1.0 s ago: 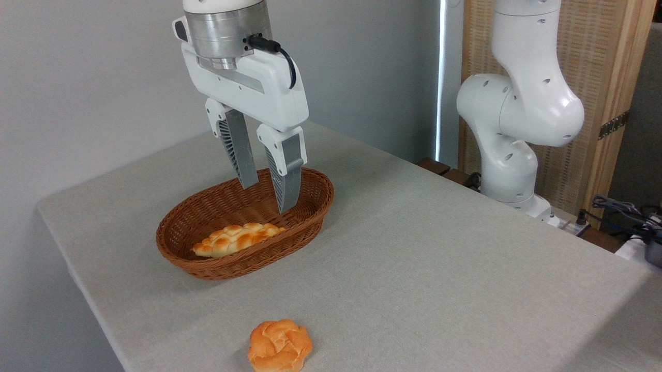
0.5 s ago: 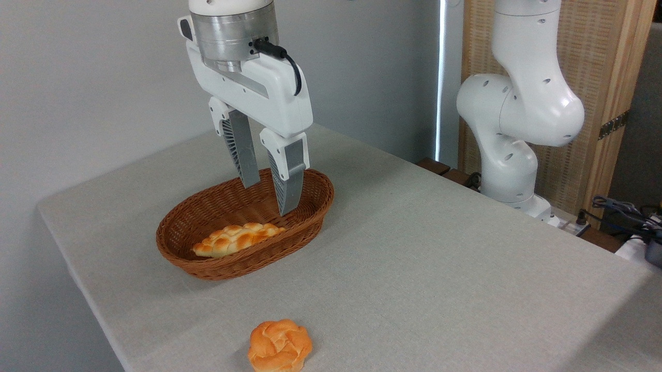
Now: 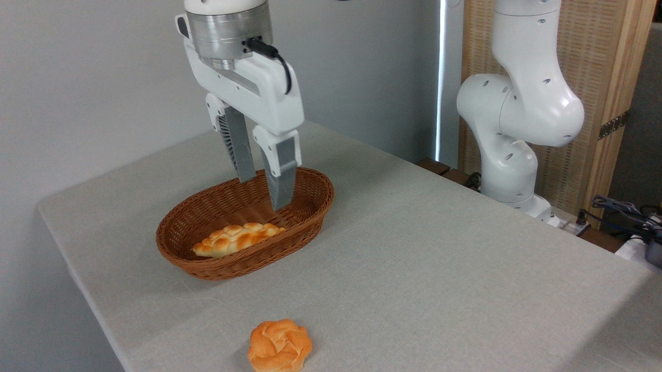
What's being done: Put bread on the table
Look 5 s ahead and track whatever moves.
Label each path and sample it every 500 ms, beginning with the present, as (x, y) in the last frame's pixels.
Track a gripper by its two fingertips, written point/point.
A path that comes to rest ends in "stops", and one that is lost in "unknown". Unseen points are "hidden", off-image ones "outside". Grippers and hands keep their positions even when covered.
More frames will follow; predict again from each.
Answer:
long braided bread loaf: (239, 241) (239, 241) (239, 241) (239, 241) (238, 241) (237, 241) (237, 241) (237, 241) (238, 242) (247, 231) (253, 219)
robot gripper: (246, 181)/(280, 209) (231, 179)/(251, 205) (225, 206)/(245, 233) (227, 221)/(245, 248) (230, 223)/(244, 249) (233, 225)/(243, 250) (235, 228)/(242, 250) (236, 232)/(241, 249) (237, 236)/(241, 247) (243, 224)/(247, 234) (247, 211)/(253, 220)

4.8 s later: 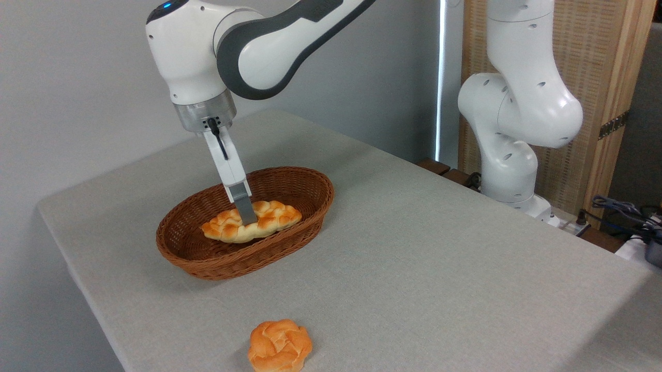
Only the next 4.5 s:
long braided bread loaf: (251, 222) (257, 214) (298, 225) (333, 249) (340, 267) (335, 273) stops
robot gripper: (245, 214)/(250, 223) (249, 207)/(257, 216) (288, 216)/(297, 227) (323, 240)/(333, 251) (333, 249)/(353, 266) (287, 216)/(317, 242) (221, 173)/(259, 202) (228, 180)/(266, 208) (240, 185)/(276, 210) (249, 185)/(286, 210)

